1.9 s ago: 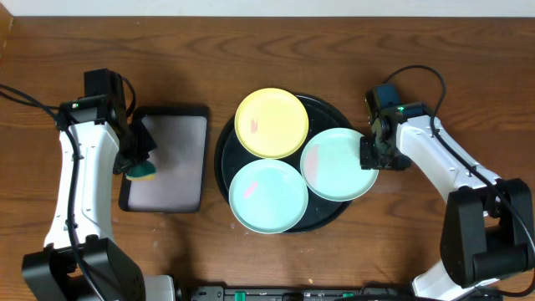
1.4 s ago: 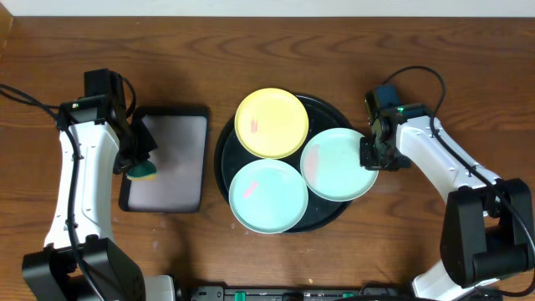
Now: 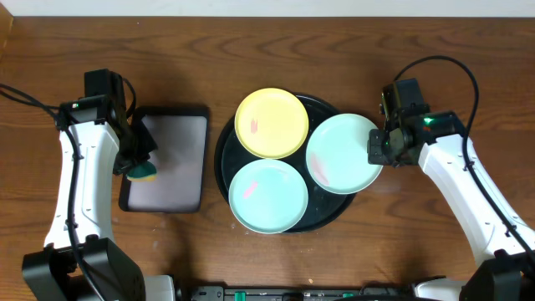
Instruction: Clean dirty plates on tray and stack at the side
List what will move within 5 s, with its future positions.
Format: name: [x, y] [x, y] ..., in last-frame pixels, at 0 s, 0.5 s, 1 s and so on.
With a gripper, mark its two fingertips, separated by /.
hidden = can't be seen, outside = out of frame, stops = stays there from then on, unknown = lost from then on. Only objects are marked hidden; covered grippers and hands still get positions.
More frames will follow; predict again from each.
pale green plate: [344, 154] [320, 145] [304, 140] [292, 143] [267, 143] [243, 131] [228, 123] [224, 118] [237, 115] [313, 121] [331, 125]
robot's right gripper: [383, 153]/[383, 153] [354, 147]/[354, 147] [343, 143]/[343, 143] [335, 151]/[335, 151] [303, 146]/[303, 146] [284, 133]/[284, 133] [259, 124]/[259, 124] [251, 114]/[251, 114] [279, 117]/[279, 117] [358, 125]/[358, 125] [374, 130]/[374, 130]

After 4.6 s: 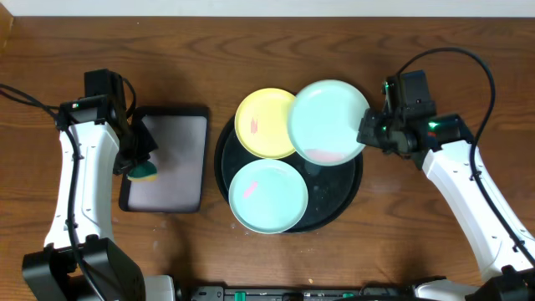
pale green plate: [329, 122] [332, 126] [313, 127] [291, 112] [253, 105] [237, 112] [237, 113] [233, 111] [229, 111] stops
robot's right gripper: [367, 130]/[367, 130] [370, 130]/[370, 130] [352, 129]/[352, 129] [328, 113]/[328, 113] [282, 107]/[282, 107] [276, 107]/[276, 107] [272, 102]/[272, 102] [266, 97]/[266, 97] [265, 93]/[265, 93] [260, 85]/[260, 85] [257, 89]/[257, 89]

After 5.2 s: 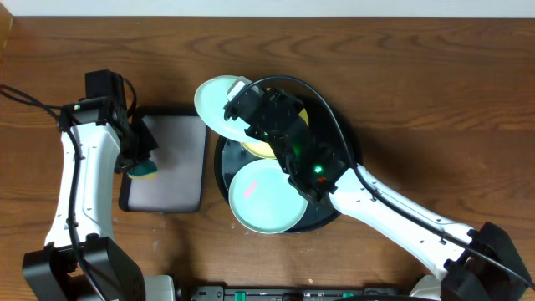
pale green plate: [230, 110] [232, 104] [237, 106] [248, 119] [370, 104] [389, 117] [408, 130] [419, 138] stops
green and yellow sponge: [143, 167] [143, 167] [143, 167] [144, 167] [166, 161] [167, 159] [168, 157] [170, 155] [172, 158] [179, 164] [191, 167]
robot's left gripper: [138, 158]/[140, 157] [138, 158]/[140, 157] [138, 158]/[140, 157] [139, 158]/[141, 156] [165, 149]/[167, 149] [167, 148]/[169, 148] [167, 146]/[169, 146] [167, 139]/[169, 138] [171, 148]/[173, 148] [177, 157]/[179, 156] [190, 157]/[192, 156]
robot's right gripper: [258, 88]/[258, 88] [259, 84]/[259, 84] [267, 89]/[267, 89] [288, 101]/[288, 101] [424, 106]/[424, 106] [479, 134]/[479, 134] [457, 154]/[457, 154] [434, 152]/[454, 168] [397, 136]/[431, 155] [386, 137]/[420, 153] [386, 137]/[420, 153]

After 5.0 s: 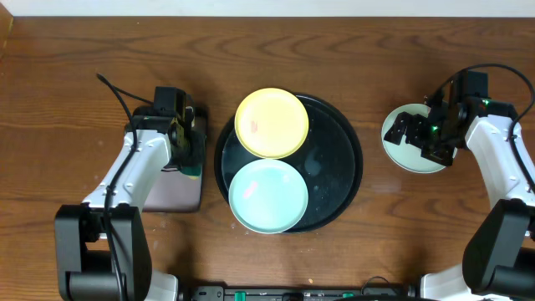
green and yellow sponge: [191, 167] [192, 168] [193, 170] [196, 170] [201, 170] [191, 158] [183, 150] [181, 154] stops
robot's left gripper: [190, 157]/[192, 156] [191, 159]/[193, 159] [193, 160]/[195, 159] [197, 160]/[199, 159] [202, 160]/[204, 160] [195, 159]/[197, 159] [180, 142]/[182, 142] [179, 151]/[181, 151] [179, 150]/[181, 149] [180, 154]/[182, 154] [181, 154]/[183, 154]
robot's right gripper: [386, 137]/[420, 153] [386, 137]/[420, 153] [386, 137]/[420, 153] [386, 137]/[420, 153] [386, 137]/[420, 153] [386, 137]/[420, 153] [386, 137]/[420, 153] [388, 133]/[422, 149] [369, 132]/[377, 135] [316, 127]/[337, 127] [303, 110]/[329, 111]

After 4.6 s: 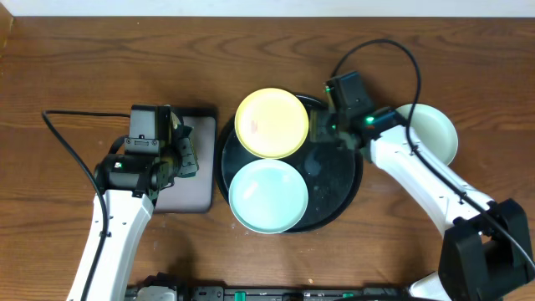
yellow plate: [272, 123] [272, 123] [272, 123] [285, 120] [301, 136] [301, 135] stops
green and yellow sponge: [182, 156] [183, 156] [183, 156] [186, 159] [193, 158] [213, 145] [234, 132] [252, 122] [264, 120] [274, 118] [273, 126]
robot's left gripper: [180, 154]/[183, 154] [181, 154]/[183, 154] [181, 155]/[183, 154] [183, 156]/[185, 156] [186, 150]/[188, 150] [220, 124]/[222, 124] [243, 116]/[245, 116] [255, 108]/[257, 108] [270, 113]/[272, 113] [273, 106]/[275, 106] [272, 114]/[274, 114]
robot's right gripper: [310, 123]/[333, 123] [303, 111]/[326, 111] [304, 125]/[309, 125] [314, 117]/[314, 117] [338, 129]/[338, 129] [336, 129]/[336, 129] [333, 129]/[340, 129] [332, 134]/[340, 134] [335, 133]/[335, 133] stops

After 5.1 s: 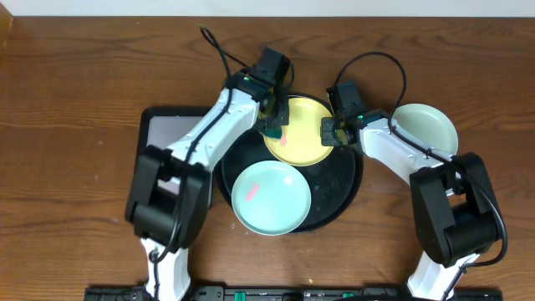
green and yellow sponge: [273, 129] [278, 140] [293, 143] [301, 127] [295, 108] [285, 126] [293, 137] [299, 130] [295, 119] [276, 134] [281, 140]
robot's left gripper: [272, 119]/[274, 119] [277, 131]/[279, 131] [291, 134]/[293, 134] [310, 126]/[312, 126] [290, 102]/[292, 102] [280, 115]/[282, 115] [285, 124]/[287, 124] [313, 147]/[315, 146] [293, 110]/[295, 110] [274, 128]/[276, 127] [288, 136]/[290, 136]

